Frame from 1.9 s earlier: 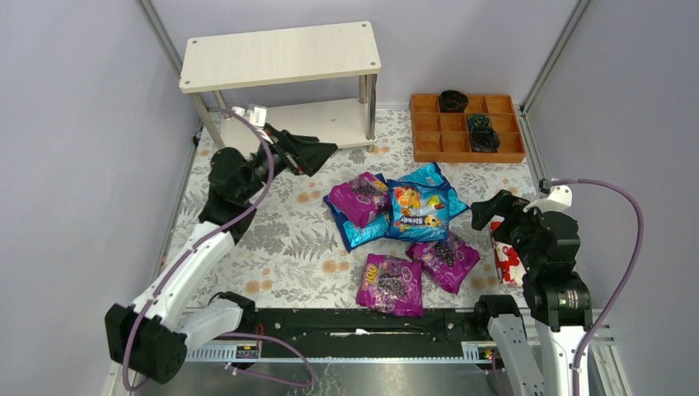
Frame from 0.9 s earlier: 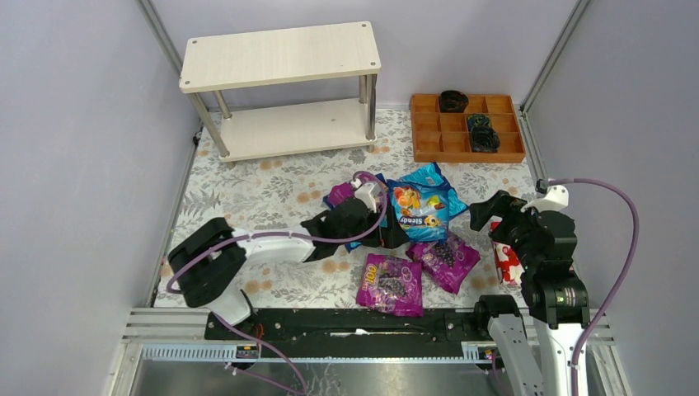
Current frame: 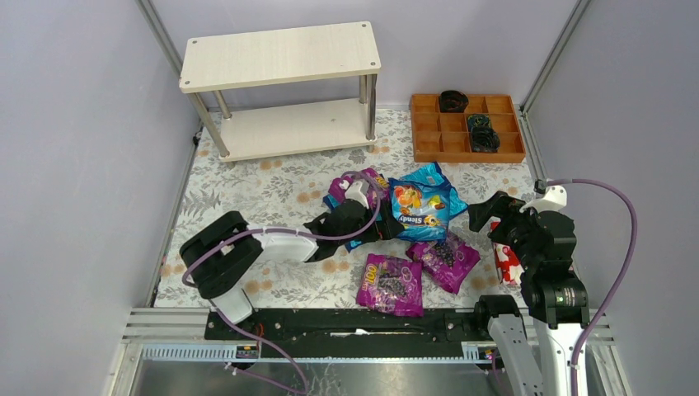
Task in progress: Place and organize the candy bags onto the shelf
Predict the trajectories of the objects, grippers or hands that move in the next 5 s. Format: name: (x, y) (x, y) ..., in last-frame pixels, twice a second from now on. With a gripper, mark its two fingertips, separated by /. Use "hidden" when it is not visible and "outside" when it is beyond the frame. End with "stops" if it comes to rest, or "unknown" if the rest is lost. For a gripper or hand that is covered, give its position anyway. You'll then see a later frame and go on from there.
blue candy bag with colorful print: (419, 210) (420, 209) (421, 209) (420, 206) (420, 199) (417, 150) (380, 66) (340, 30) (332, 39) stops
robot's left gripper: (379, 229)/(402, 226) (392, 227)/(408, 219) (398, 224)/(405, 220) (403, 218)/(408, 215) (411, 198)/(416, 197) (420, 146)/(426, 147) (379, 22)/(385, 22) (317, 6)/(320, 4) (323, 43)/(325, 40) stops

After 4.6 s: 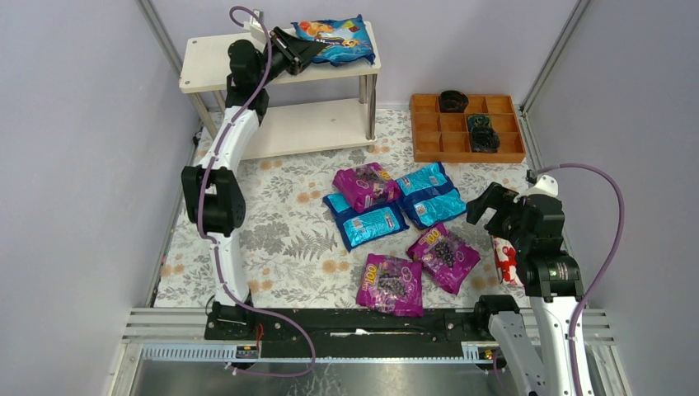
purple candy bag: (366, 187) (366, 187) (366, 187) (366, 187) (366, 187) (366, 187) (367, 186) (335, 184) (315, 198) (308, 209) (307, 211)
robot's left gripper: (322, 46)/(323, 43) (322, 43)/(323, 40) (313, 43)/(320, 31) (289, 68)/(304, 55) (321, 190)/(340, 178) (334, 196)/(347, 177) (340, 185)/(347, 173) (321, 181)/(321, 180) (292, 209)/(293, 208) (294, 235)/(316, 217) (285, 236)/(297, 213)
robot's right gripper: (468, 203)/(499, 215) (467, 204)/(498, 215) (467, 204)/(498, 215) (464, 205)/(494, 214) (460, 205)/(490, 214) stops

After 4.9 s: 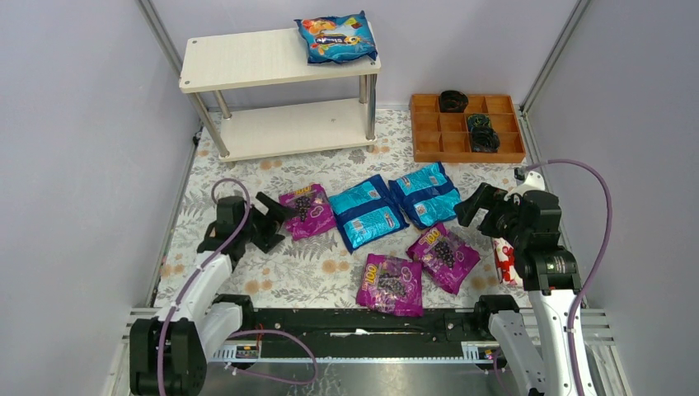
purple candy bag: (307, 211) (307, 211) (308, 209) (306, 198) (309, 163) (328, 134) (335, 125) (339, 120) stops
robot's left gripper: (284, 236)/(297, 213) (297, 241)/(305, 218) (303, 231)/(307, 219) (302, 207)/(303, 205) (305, 171)/(305, 169) (324, 136)/(324, 134) (329, 130)/(329, 128) (332, 127)/(332, 126) (335, 126)/(335, 125) (332, 131)/(332, 122) (320, 146)/(322, 127)

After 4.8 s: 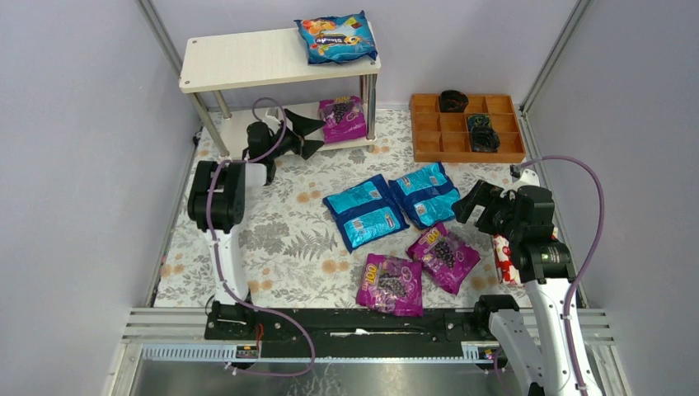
purple candy bag: (391, 284) (391, 284) (391, 284) (391, 284) (391, 284) (391, 284) (391, 284) (363, 270) (348, 261) stops
robot's left gripper: (324, 141)/(325, 122) (328, 154)/(331, 141) (339, 145)/(340, 137) (336, 150)/(340, 136) (347, 187)/(362, 178) (350, 193)/(370, 190) (332, 175)/(357, 176) (335, 175)/(363, 183) (308, 179)/(340, 185) (302, 220)/(328, 215) (319, 246)/(334, 241)
robot's right gripper: (453, 205)/(482, 214) (453, 205)/(482, 214) (453, 205)/(482, 214) (453, 205)/(482, 214) (450, 206)/(479, 215) (400, 241)/(426, 237) (398, 278)/(427, 277) (365, 268)/(392, 269) (341, 236)/(370, 232) (364, 250)/(392, 244) (367, 283)/(388, 275)

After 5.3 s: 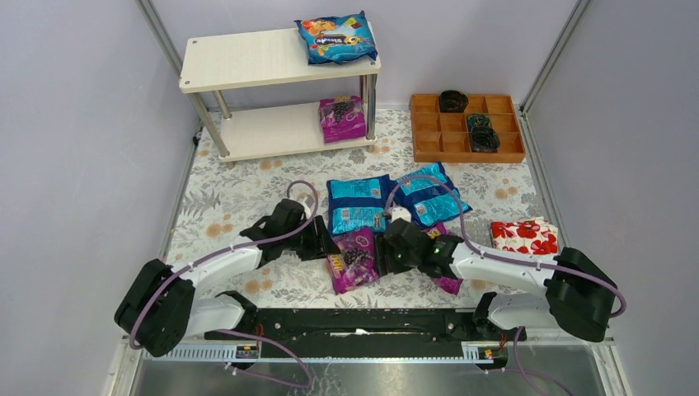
purple candy bag: (353, 260) (376, 258) (373, 260) (378, 258) (382, 258) (384, 259) (387, 260) (388, 264) (386, 264) (377, 254) (329, 201)
robot's left gripper: (328, 255)/(339, 251) (346, 266)/(357, 263) (306, 235)/(326, 224) (316, 250)/(332, 236) (326, 254)/(339, 237) (351, 266)/(362, 247) (372, 272)/(381, 252) (374, 266)/(387, 253) (379, 263)/(387, 255) (372, 252)/(379, 247) (327, 203)/(331, 197)
robot's right gripper: (375, 265)/(393, 261) (383, 229)/(413, 222) (357, 265)/(378, 245) (350, 275)/(361, 261) (364, 266)/(364, 266) (371, 263)/(371, 263) (374, 268)/(374, 268) (376, 273)/(376, 273) (374, 276)/(379, 269) (372, 264)/(396, 238) (389, 249)/(417, 227)

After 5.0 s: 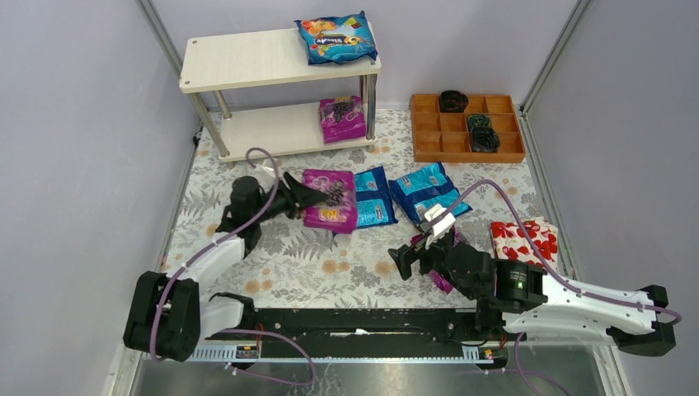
purple candy bag: (329, 200) (292, 164) (291, 144) (289, 124) (291, 125) (292, 126) (293, 125) (300, 123) stops
robot's left gripper: (324, 201)/(327, 195) (286, 167)/(288, 160) (280, 140)/(282, 132) (284, 126)/(286, 119) (280, 136)/(288, 118) (264, 138)/(276, 119) (264, 134)/(275, 116) (277, 126)/(288, 109) (278, 131)/(292, 112) (283, 147)/(297, 128) (313, 155)/(333, 151)
robot's right gripper: (389, 249)/(417, 227) (394, 250)/(423, 228) (399, 251)/(428, 231) (396, 254)/(424, 233) (395, 254)/(423, 233) (394, 254)/(422, 233) (392, 255)/(420, 234) (389, 257)/(417, 236) (388, 259)/(416, 237) (384, 261)/(412, 241) (402, 232)/(436, 226)

